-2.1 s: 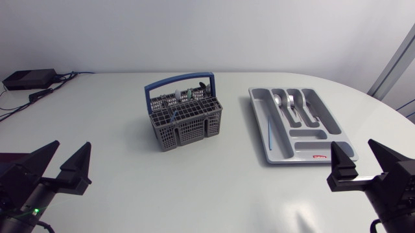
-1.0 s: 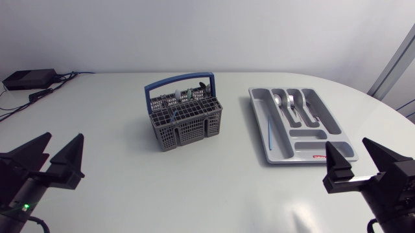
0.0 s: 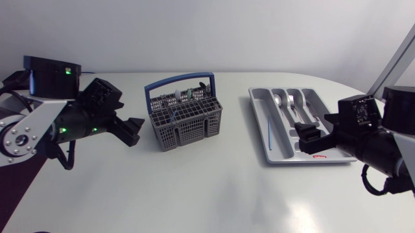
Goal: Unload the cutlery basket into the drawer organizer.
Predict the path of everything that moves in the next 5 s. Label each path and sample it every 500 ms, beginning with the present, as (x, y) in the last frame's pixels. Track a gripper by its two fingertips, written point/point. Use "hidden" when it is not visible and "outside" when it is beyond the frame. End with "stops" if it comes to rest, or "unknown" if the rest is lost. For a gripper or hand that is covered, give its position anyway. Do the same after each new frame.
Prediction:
blue chopstick: (171, 126) (171, 126) (171, 126) (171, 126) (171, 126) (170, 125) (169, 122) (167, 110) (166, 93) (183, 92) (210, 105)
robot's left gripper: (124, 109)/(145, 126) (154, 116)/(167, 136) (169, 113)/(174, 124) (171, 116)/(175, 124) (173, 117)/(175, 123) (177, 119)/(177, 119) (173, 109)/(173, 109) (166, 96)/(166, 97) (161, 80)/(161, 80) (181, 73)/(181, 73) (211, 85)/(211, 85)
robot's right gripper: (293, 126)/(325, 118) (269, 146)/(292, 127) (262, 152)/(283, 130) (261, 152)/(282, 131) (262, 154)/(282, 133) (262, 154)/(282, 133) (261, 156)/(280, 134) (259, 158)/(279, 135) (258, 153)/(280, 126) (226, 145)/(245, 117) (219, 136)/(233, 119)

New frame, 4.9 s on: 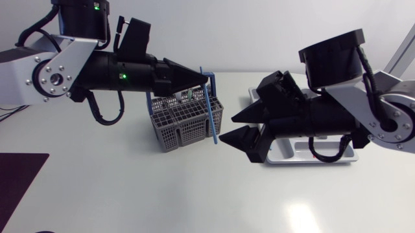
gray cutlery basket with blue handle: (185, 117) (185, 117) (185, 117) (185, 117) (185, 117) (185, 117) (185, 117) (185, 117) (185, 117) (182, 120) (177, 125)
blue chopstick: (208, 106) (217, 104) (221, 107) (221, 112) (254, 106) (274, 117) (273, 129) stops
small metal spoon: (204, 95) (204, 95) (204, 95) (204, 95) (204, 95) (204, 95) (204, 95) (204, 95) (204, 95) (206, 101) (207, 115)
robot's left gripper: (208, 85)/(208, 86) (218, 84)/(218, 84) (222, 86)/(222, 86) (217, 79)/(223, 82) (155, 30)/(176, 36) (125, 80)/(148, 97) (120, 96)/(141, 114) (129, 113)/(142, 124) (142, 117)/(150, 122) (141, 115)/(148, 119) (138, 116)/(145, 120)
robot's right gripper: (218, 140)/(232, 121) (217, 127)/(226, 116) (218, 125)/(221, 120) (215, 130)/(216, 129) (253, 119)/(253, 119) (273, 127)/(273, 127) (262, 126)/(280, 124) (234, 109)/(241, 108) (222, 106)/(223, 106) (217, 122)/(218, 122) (219, 125)/(219, 124)

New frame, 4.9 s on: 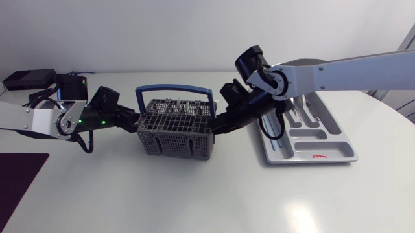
gray cutlery basket with blue handle: (176, 125) (182, 127) (188, 129) (193, 134) (193, 134) (191, 133) (187, 132) (183, 132) (179, 131) stops
small metal spoon: (206, 115) (212, 115) (219, 118) (224, 126) (224, 126) (219, 129) (205, 137) (191, 141) (176, 146) stops
robot's left gripper: (137, 115)/(145, 120) (141, 117)/(149, 122) (148, 118)/(155, 123) (152, 107)/(159, 112) (141, 128)/(147, 137) (152, 142)/(158, 151) (151, 123)/(158, 130) (159, 108)/(165, 114) (138, 107)/(145, 113) (141, 116)/(150, 132) (166, 146)/(173, 169)
robot's right gripper: (213, 134)/(213, 134) (229, 109)/(230, 109) (219, 97)/(220, 97) (226, 114)/(227, 114) (237, 120)/(238, 120) (232, 121)/(233, 121) (220, 136)/(220, 136) (198, 151)/(199, 150) (220, 130)/(221, 130) (223, 129)/(223, 129) (228, 129)/(231, 128)

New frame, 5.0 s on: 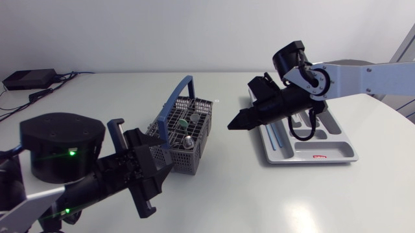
small metal spoon: (176, 146) (176, 146) (176, 146) hidden hidden (178, 142) (175, 136) (172, 122) (205, 109) (222, 107) (227, 105)
robot's left gripper: (166, 146)/(173, 169) (174, 146)/(180, 164) (177, 146)/(180, 156) (179, 146)/(180, 150) (178, 144)/(178, 145) (176, 137)/(176, 138) (174, 128)/(174, 129) (168, 111)/(168, 113) (199, 90)/(200, 92) (217, 90)/(219, 91) (220, 85)/(222, 86)
robot's right gripper: (228, 129)/(231, 128) (228, 129)/(235, 127) (233, 134)/(240, 131) (236, 137)/(243, 134) (237, 137)/(244, 134) (239, 138)/(246, 135) (239, 136)/(247, 132) (236, 133)/(247, 125) (236, 131)/(253, 112) (235, 119)/(252, 102) (227, 126)/(239, 112)

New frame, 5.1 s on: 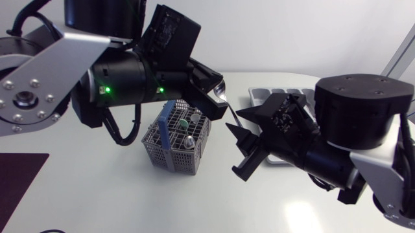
gray cutlery basket with blue handle: (179, 131) (179, 131) (179, 131) (179, 131) (179, 131) (179, 131) (179, 131) (179, 131) (177, 130) (172, 127) (167, 132)
small metal spoon: (228, 104) (239, 106) (252, 108) (277, 119) (308, 137) (318, 144) (317, 156) stops
robot's left gripper: (221, 84)/(223, 86) (222, 86)/(224, 88) (219, 80)/(222, 82) (178, 93)/(193, 113) (179, 127)/(190, 155) (175, 129)/(186, 158) (171, 127)/(183, 158) (177, 136)/(183, 151) (168, 144)/(171, 150) (158, 143)/(160, 148) (152, 142)/(155, 147)
robot's right gripper: (225, 126)/(236, 114) (225, 111)/(229, 107) (221, 123)/(222, 123) (283, 117)/(283, 117) (309, 149)/(309, 148) (319, 148)/(319, 148) (317, 150)/(317, 139) (314, 138)/(320, 113) (251, 118)/(260, 101) (221, 98)/(229, 91) (205, 104)/(211, 101)

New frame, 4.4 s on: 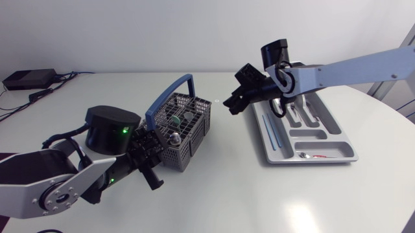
gray cutlery basket with blue handle: (173, 126) (168, 131) (163, 136) (162, 138) (163, 136) (164, 135) (169, 133) (176, 130) (181, 128) (178, 128) (195, 127)
robot's left gripper: (159, 143)/(161, 149) (155, 142)/(157, 147) (142, 136)/(145, 141) (127, 140)/(130, 145) (104, 131)/(108, 136) (117, 135)/(121, 139) (138, 120)/(141, 124) (162, 117)/(164, 121) (124, 97)/(128, 102) (139, 125)/(142, 128) (156, 124)/(159, 128)
robot's right gripper: (223, 104)/(233, 95) (206, 101)/(212, 98) (206, 125)/(210, 121) (206, 134)/(211, 128) (210, 134)/(215, 128) (204, 136)/(209, 130) (212, 138)/(217, 132) (223, 132)/(228, 126) (225, 122)/(231, 116) (216, 133)/(222, 127) (231, 130)/(237, 124)

